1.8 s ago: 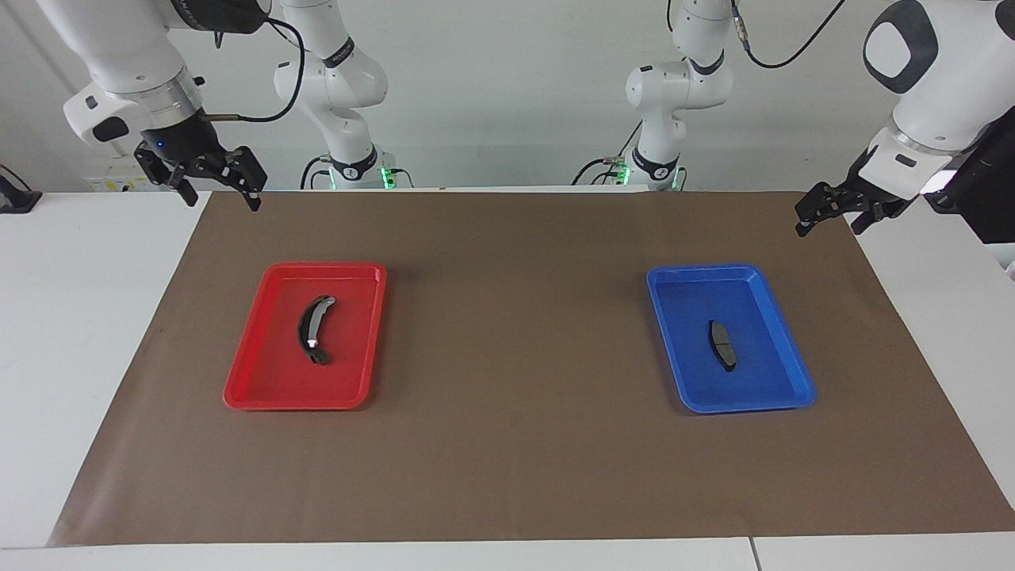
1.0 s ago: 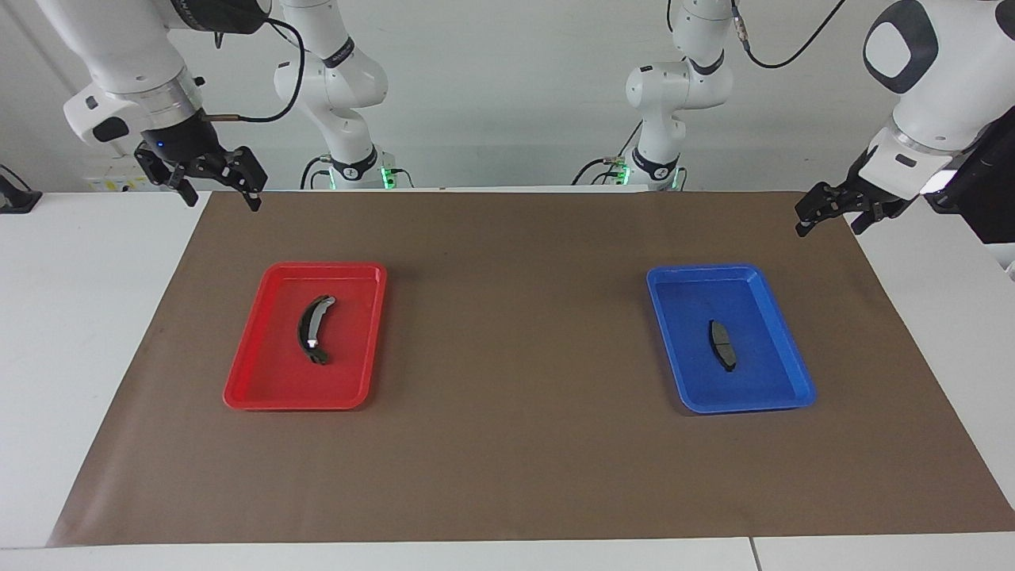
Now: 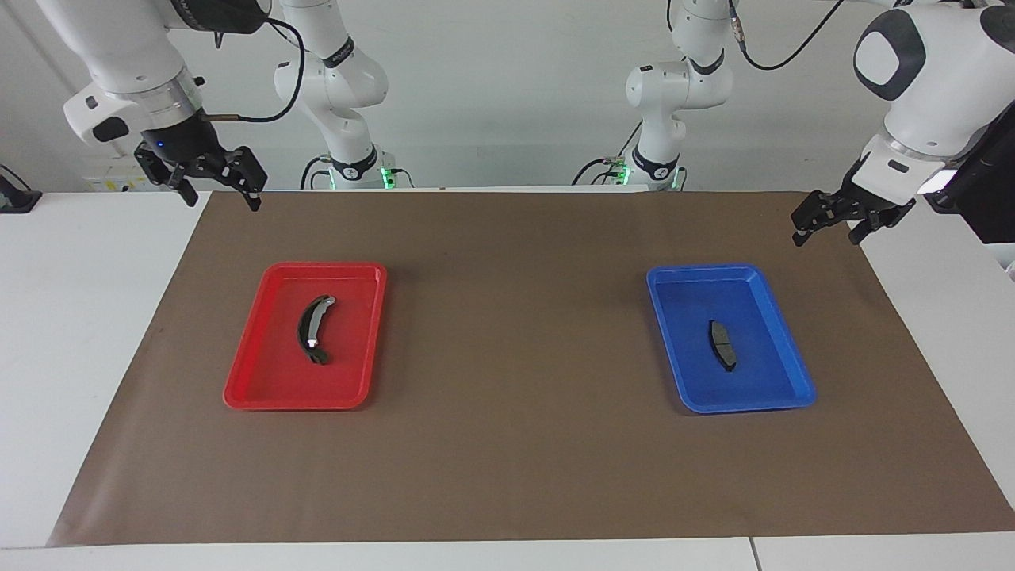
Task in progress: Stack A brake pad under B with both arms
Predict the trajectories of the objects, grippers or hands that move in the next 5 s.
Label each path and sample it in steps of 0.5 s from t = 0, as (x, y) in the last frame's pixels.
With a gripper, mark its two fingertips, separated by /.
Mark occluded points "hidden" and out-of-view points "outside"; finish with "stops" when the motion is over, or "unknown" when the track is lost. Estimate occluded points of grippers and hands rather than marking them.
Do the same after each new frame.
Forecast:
small dark brake pad: (723, 344) (723, 344) (723, 344) (723, 344) (723, 340) (697, 329) (611, 327) (532, 338) (522, 341) stops
curved black and silver brake shoe: (316, 328) (316, 328) (316, 328) (316, 328) (316, 328) (316, 328) (316, 328) (316, 328) (316, 328) (318, 328) (356, 324)
robot's left gripper: (803, 240)/(856, 238) (748, 297)/(796, 296) (702, 325)/(743, 325) (697, 339)/(737, 339) (715, 346)/(733, 346) (716, 319)/(735, 319) (598, 324)/(616, 323) (517, 338)/(535, 339) (508, 337)/(544, 339) (614, 311)/(660, 309) (734, 283)/(781, 277)
robot's right gripper: (194, 201)/(252, 206) (194, 201)/(252, 206) (194, 201)/(252, 206) (197, 205)/(255, 209) (249, 265)/(299, 268) (278, 308)/(322, 310) (288, 323)/(330, 324) (293, 328)/(331, 327) (295, 329)/(329, 327) (306, 331)/(325, 331) (341, 324)/(362, 323)

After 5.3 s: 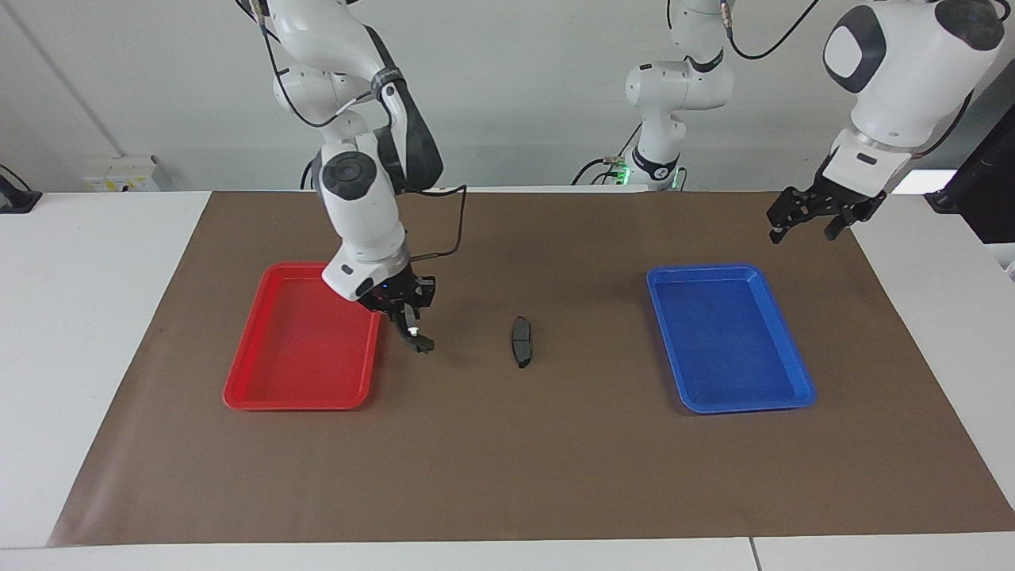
curved black and silver brake shoe: (411, 319) (462, 327) (513, 336) stops
robot's left gripper: (782, 235)/(834, 231) (789, 211)/(841, 209) stops
robot's right gripper: (398, 319)/(420, 317) (466, 341)/(487, 341) (496, 336)/(516, 337) (494, 342)/(514, 343) (499, 340)/(518, 341) (501, 341)/(521, 341) (489, 339)/(532, 340) (430, 339)/(477, 347) (332, 295)/(383, 304) (258, 254)/(312, 262) (211, 220)/(265, 229)

